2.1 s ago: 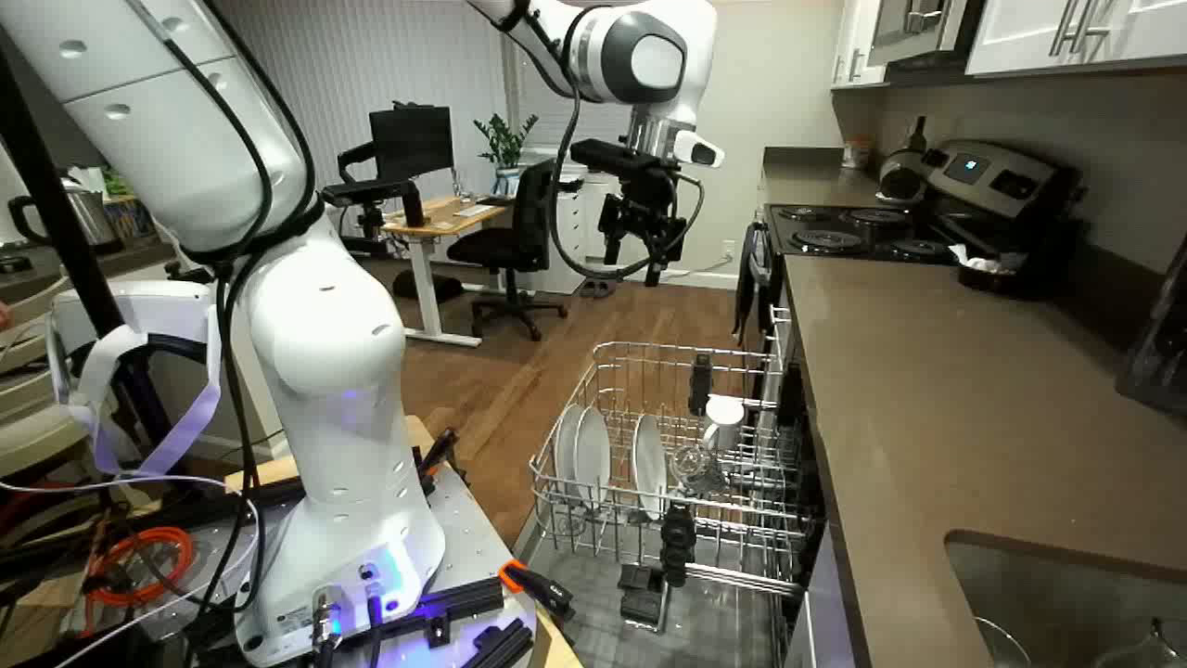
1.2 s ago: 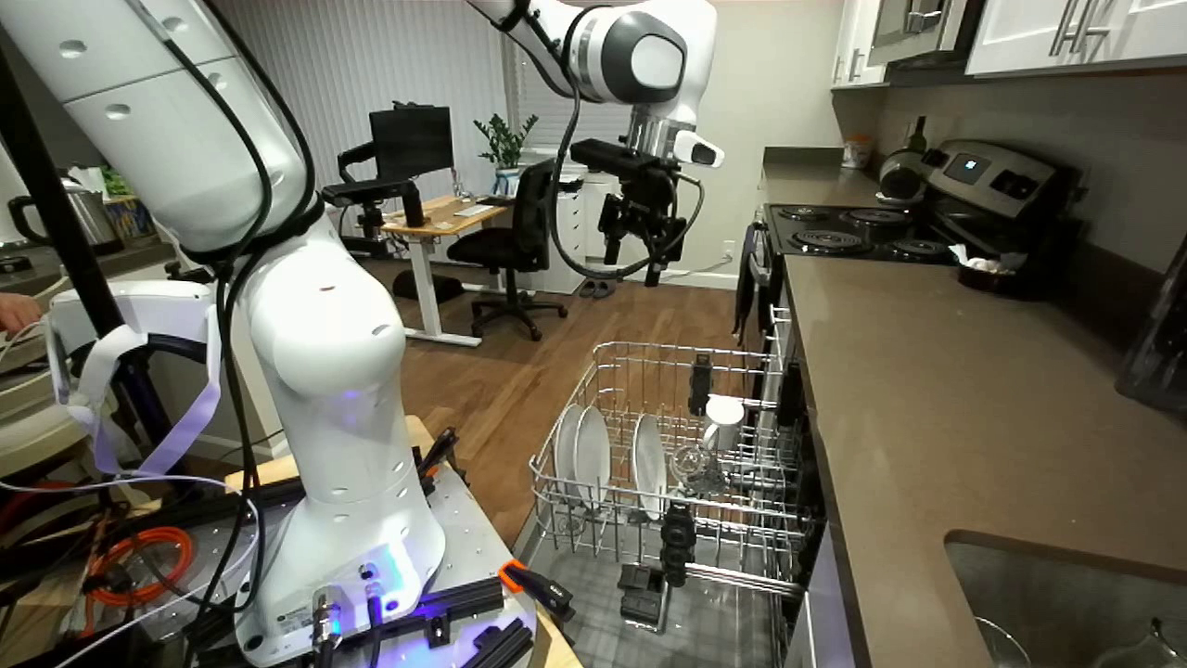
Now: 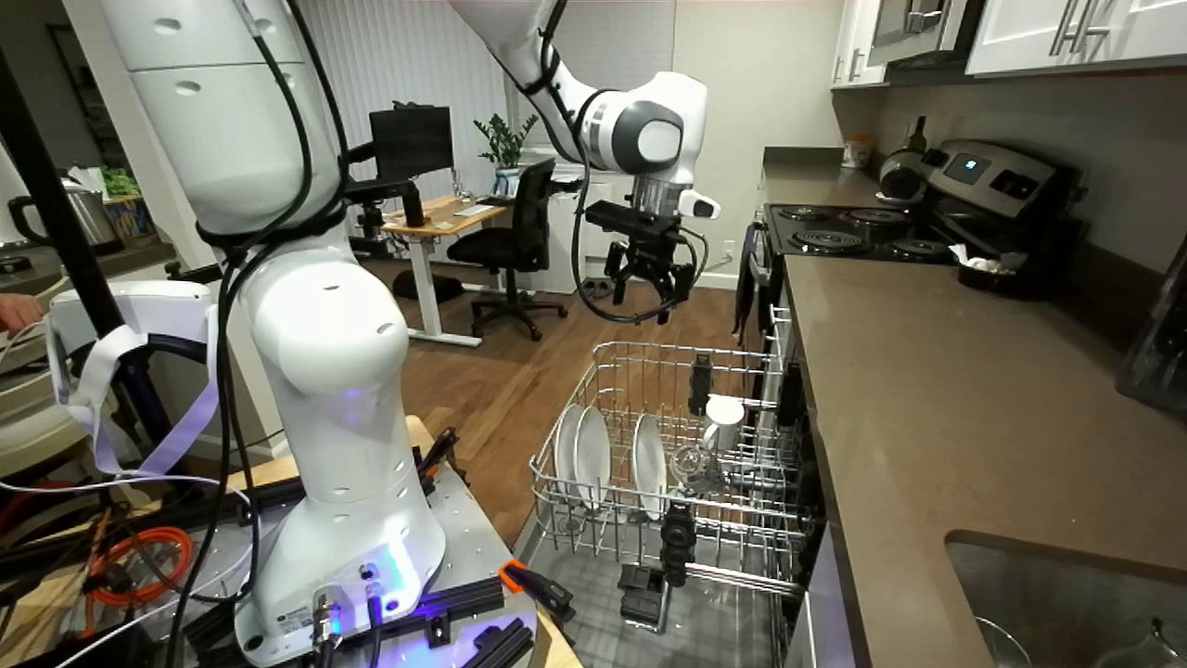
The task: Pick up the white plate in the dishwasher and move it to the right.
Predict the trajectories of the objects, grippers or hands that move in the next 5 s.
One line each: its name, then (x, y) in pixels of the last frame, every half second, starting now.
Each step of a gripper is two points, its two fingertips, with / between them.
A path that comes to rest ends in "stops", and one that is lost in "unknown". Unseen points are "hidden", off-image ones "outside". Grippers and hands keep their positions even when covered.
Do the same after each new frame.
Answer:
gripper: (660, 323)/(619, 305) (656, 365)/(614, 348) (652, 376)/(610, 358) (658, 398)/(615, 384) (678, 429)/(634, 417) (672, 442)/(641, 433) (647, 441)/(637, 437) (650, 448)/(630, 440) (648, 460)/(623, 449) (649, 457)/(638, 452) (653, 451)/(645, 448)

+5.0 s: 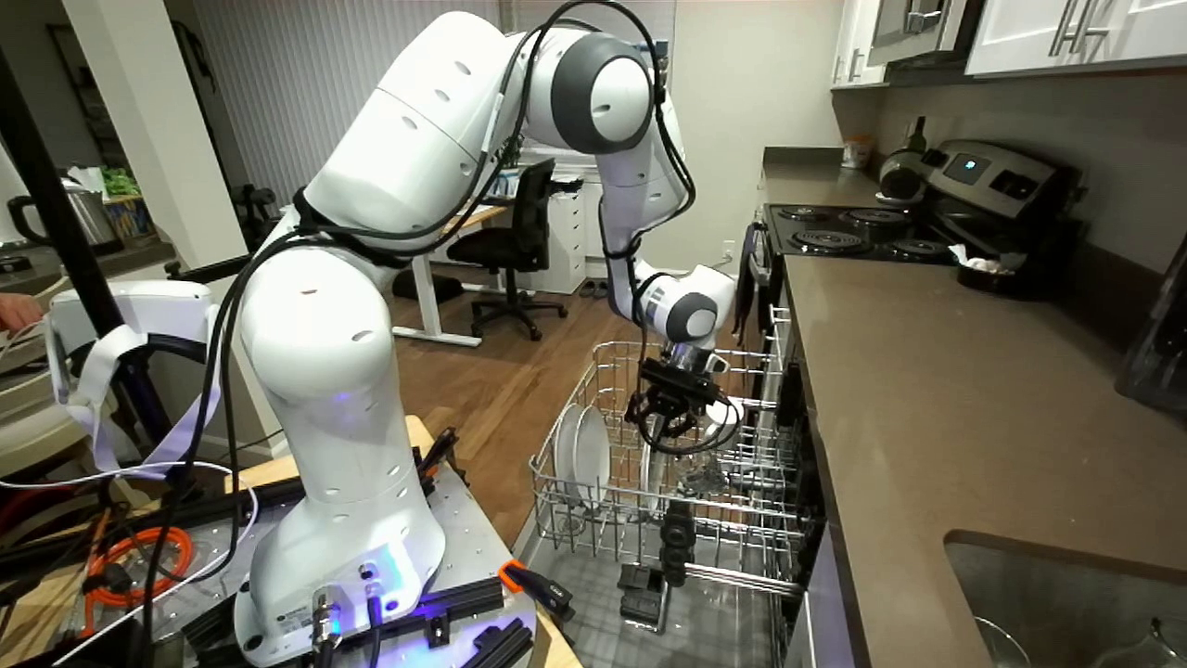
white plate: (653, 464) (655, 453) (654, 434) (651, 413) (650, 394) (648, 386) (653, 385) (655, 388) (657, 396) (660, 405) (655, 406)
gripper: (653, 451)/(645, 448) (657, 439)/(652, 437) (659, 423)/(654, 421) (654, 398)/(649, 397) (650, 370)/(645, 369) (648, 362)/(643, 362) (654, 362)/(649, 361) (659, 369)/(654, 368) (661, 382)/(657, 381) (662, 396)/(658, 395) (671, 387)/(650, 381)

